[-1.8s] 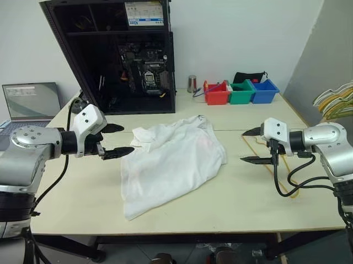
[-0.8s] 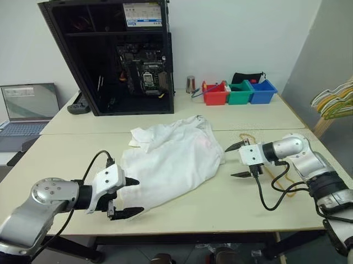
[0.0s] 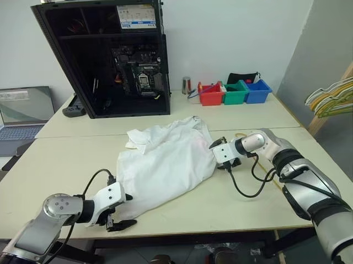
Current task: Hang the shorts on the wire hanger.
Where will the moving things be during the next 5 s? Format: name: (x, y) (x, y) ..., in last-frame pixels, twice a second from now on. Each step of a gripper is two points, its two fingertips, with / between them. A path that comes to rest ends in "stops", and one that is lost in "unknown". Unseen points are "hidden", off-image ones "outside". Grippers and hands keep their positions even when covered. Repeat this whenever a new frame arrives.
white shorts: (165, 163) (165, 163) (169, 175) (169, 174) (156, 149) (143, 124) (150, 156) (155, 171) (150, 177) (141, 182) (131, 186)
yellow wire hanger: (266, 159) (266, 159) (265, 159) (265, 159) (257, 156) (249, 152) (258, 157) (264, 158) (259, 156) (248, 153) (237, 150)
left gripper: (133, 198)/(137, 222) (131, 201)/(133, 209) (119, 213)/(121, 218) (107, 203)/(109, 207) (94, 172)/(96, 175) (82, 141)/(83, 144) (92, 198)/(93, 202) (90, 214)/(91, 218) (117, 198)/(119, 207) (163, 165)/(168, 181) (210, 133)/(216, 156)
right gripper: (209, 148)/(216, 168) (213, 155)/(215, 158) (223, 180)/(223, 185) (224, 186)/(224, 192) (206, 153)/(206, 157) (189, 119)/(189, 122) (201, 165)/(201, 169) (209, 190)/(209, 194) (228, 186)/(224, 193) (259, 173)/(247, 181) (290, 160)/(271, 169)

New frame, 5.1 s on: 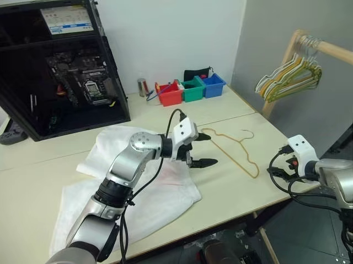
white shorts: (128, 188) (130, 187) (135, 184) (140, 182) (141, 182) (140, 182) (140, 182) (134, 185) (132, 186) stops
yellow wire hanger: (233, 150) (235, 150) (240, 152) (245, 153) (247, 151) (243, 117) (215, 102) (206, 102) (203, 100) (202, 101) (203, 104)
left gripper: (211, 137)/(218, 161) (196, 145)/(205, 166) (190, 147)/(200, 167) (185, 147)/(195, 167) (183, 142)/(194, 162) (169, 109)/(183, 127) (169, 108)/(179, 124) (171, 117)/(178, 135) (168, 127)/(172, 138) (168, 131)/(171, 136) (168, 130)/(170, 132)
right gripper: (286, 161)/(267, 169) (267, 155)/(251, 164) (262, 156)/(250, 163) (261, 161)/(254, 164) (261, 164)/(259, 166) (267, 122)/(266, 124) (244, 99)/(243, 102) (236, 94)/(236, 96) (235, 90)/(235, 93) (233, 90)/(233, 93) (235, 93)/(234, 99)

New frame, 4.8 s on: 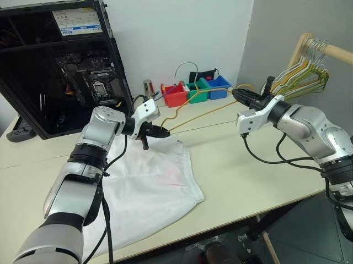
white shorts: (131, 186) (132, 186) (133, 185) (133, 185) (133, 185) (133, 185) (133, 185) (135, 185) (146, 183) (154, 180) (156, 178)
yellow wire hanger: (201, 101) (205, 108) (208, 115) (210, 120) (211, 122) (210, 121) (212, 122) (221, 131) (248, 167) (248, 177) (253, 183)
left gripper: (169, 131)/(170, 134) (168, 127)/(169, 129) (167, 122)/(167, 124) (167, 119)/(168, 121) (171, 119)/(171, 121) (172, 119)/(172, 121) (171, 113)/(173, 122) (168, 111)/(174, 134) (156, 147)/(168, 169) (149, 162)/(163, 183) (148, 161)/(162, 183)
right gripper: (232, 90)/(232, 93) (239, 96)/(238, 108) (247, 102)/(243, 123) (250, 108)/(247, 130) (248, 112)/(248, 128) (246, 118)/(246, 125) (247, 124)/(247, 126) (253, 141)/(253, 143) (271, 200)/(270, 202) (266, 212)/(264, 214) (271, 220)/(269, 222)

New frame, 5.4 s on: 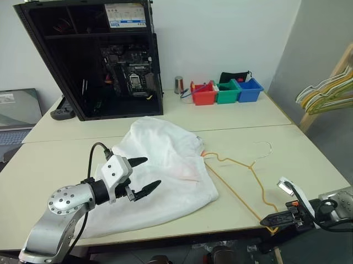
white shorts: (154, 178) (154, 178) (155, 177) (155, 177) (155, 176) (156, 175) (156, 174) (156, 170) (158, 158) (152, 163) (144, 168)
yellow wire hanger: (244, 183) (242, 179) (241, 182) (240, 183) (231, 184) (226, 179) (217, 163) (212, 143) (203, 112) (185, 114) (181, 121)
left gripper: (148, 159)/(161, 181) (146, 157)/(160, 178) (146, 157)/(159, 178) (146, 159)/(159, 181) (147, 158)/(160, 180) (148, 158)/(161, 180) (148, 157)/(161, 180) (149, 147)/(161, 170) (149, 103)/(158, 128) (153, 74)/(158, 102) (157, 89)/(158, 115)
right gripper: (261, 221)/(260, 223) (258, 218)/(257, 221) (259, 221)/(258, 224) (260, 225)/(259, 227) (247, 224)/(246, 226) (239, 215)/(238, 217) (225, 191)/(224, 193) (219, 169)/(218, 170) (221, 140)/(220, 142) (217, 131)/(216, 133) (217, 133)/(216, 135)

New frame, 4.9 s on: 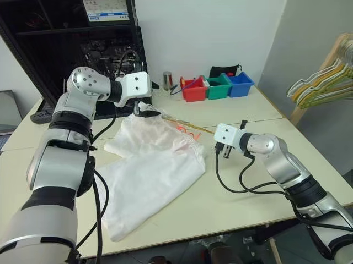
white shorts: (145, 168) (140, 169) (139, 170) (139, 171) (139, 172) (139, 172) (138, 176) (134, 176) (137, 176) (138, 175) (151, 174)
yellow wire hanger: (179, 122) (186, 119) (174, 119) (174, 121) (174, 123) (176, 125) (179, 130) (165, 117) (162, 120) (161, 120) (161, 126)
left gripper: (159, 87)/(162, 113) (146, 97)/(144, 122) (157, 102)/(157, 126) (154, 110)/(154, 126) (150, 118)/(150, 122) (152, 121)/(152, 125) (151, 129)/(151, 133) (140, 131)/(141, 134) (137, 135)/(139, 138) (137, 135)/(138, 138) (138, 144)/(140, 146)
right gripper: (216, 133)/(215, 135) (220, 133)/(220, 135) (208, 130)/(207, 132) (208, 129)/(207, 131) (207, 129)/(207, 131) (209, 127)/(208, 134) (218, 128)/(212, 148) (211, 159)/(202, 168) (181, 156)/(175, 158) (185, 152)/(183, 154) (200, 144)/(200, 146)

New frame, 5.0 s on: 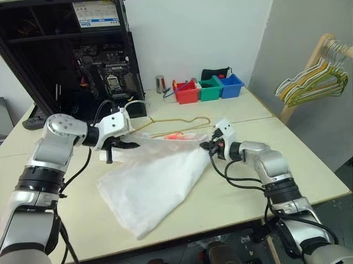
white shorts: (151, 174) (158, 175) (160, 175) (161, 176) (163, 176) (172, 170) (171, 173) (171, 174) (176, 171) stops
yellow wire hanger: (161, 126) (158, 138) (159, 133) (160, 142) (164, 144) (174, 137) (171, 140) (170, 146) (179, 144) (182, 142) (182, 141)
left gripper: (138, 144)/(140, 146) (133, 152)/(135, 154) (134, 145)/(135, 148) (132, 152)/(134, 155) (134, 152)/(135, 154) (148, 147)/(150, 150) (142, 146)/(144, 149) (139, 150)/(140, 153) (151, 146)/(152, 149) (156, 143)/(157, 147) (157, 142)/(158, 145)
right gripper: (200, 144)/(200, 146) (206, 145)/(205, 147) (209, 146)/(208, 148) (209, 148)/(209, 150) (210, 148)/(209, 150) (217, 137)/(217, 139) (212, 143)/(212, 145) (213, 145)/(213, 147) (208, 143)/(208, 145) (210, 142)/(209, 148) (214, 140)/(212, 154)

